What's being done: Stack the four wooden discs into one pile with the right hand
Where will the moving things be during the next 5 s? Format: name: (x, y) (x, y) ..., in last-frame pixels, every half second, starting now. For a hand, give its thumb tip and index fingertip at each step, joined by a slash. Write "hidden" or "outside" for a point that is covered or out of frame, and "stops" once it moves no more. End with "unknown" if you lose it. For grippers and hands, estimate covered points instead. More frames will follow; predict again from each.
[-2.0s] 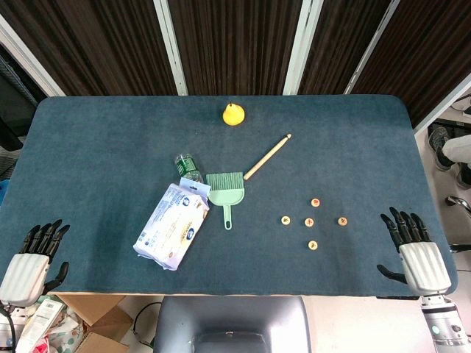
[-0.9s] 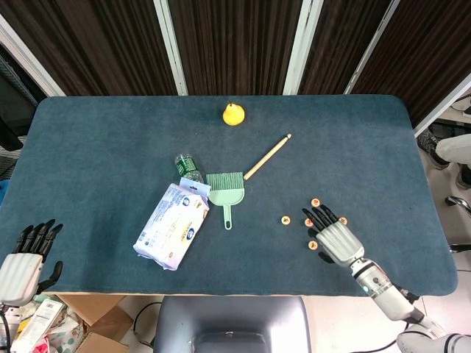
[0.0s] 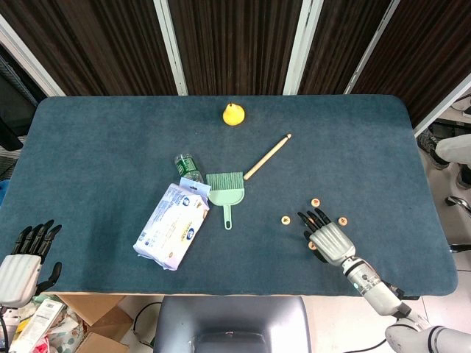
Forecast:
round wooden disc: (313, 245) (312, 241) (298, 226) (288, 219) stops
round wooden disc: (309, 222) (309, 222) hidden hidden hidden hidden (309, 222) (309, 222) (309, 222) (310, 223) (296, 218)
right robot hand: (313, 250)/(308, 239) (313, 246)/(308, 235) (299, 231)/(295, 220) (288, 224)/(284, 213) (288, 223)/(284, 213) (291, 225)/(287, 213) (304, 226)/(299, 211) (315, 227)/(309, 213) (311, 228)/(307, 216) (310, 228)/(306, 217) (296, 223)/(293, 212)

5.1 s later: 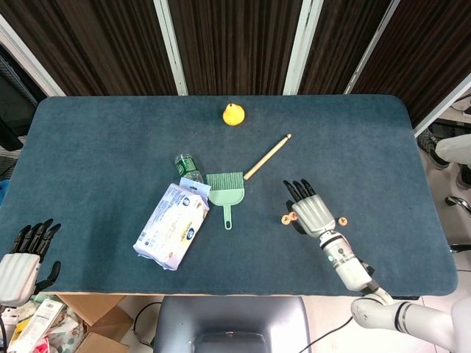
round wooden disc: (342, 221) (342, 221) (342, 221) (342, 221) hidden (342, 221) (342, 221) (340, 220) (323, 218) (287, 214) (288, 215)
right robot hand: (293, 221)/(290, 211) (286, 223)/(283, 213) (291, 224)/(287, 212) (311, 227)/(305, 210) (338, 232)/(333, 216) (346, 228)/(344, 214) (345, 226)/(343, 214) (340, 226)/(338, 215) (322, 223)/(320, 212) (287, 220)/(284, 209) (288, 221)/(286, 210)

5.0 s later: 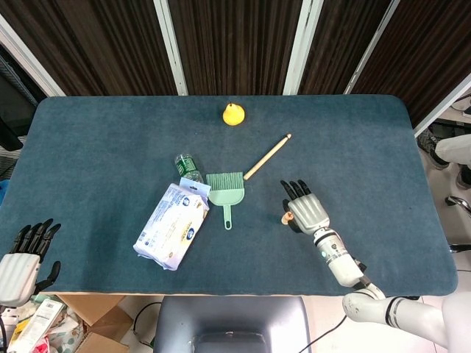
round wooden disc: hidden (315, 202) hidden (315, 202) (315, 202) (315, 202) (314, 202) (305, 205) (294, 210) (289, 214) (288, 215)
right robot hand: (288, 221)/(286, 210) (287, 222)/(284, 209) (302, 214)/(298, 198) (319, 209)/(316, 195) (319, 207)/(317, 196) (319, 207)/(318, 195) (315, 208)/(314, 197) (305, 210)/(303, 200) (294, 216)/(291, 205) (290, 220)/(286, 209) (289, 220)/(284, 207)

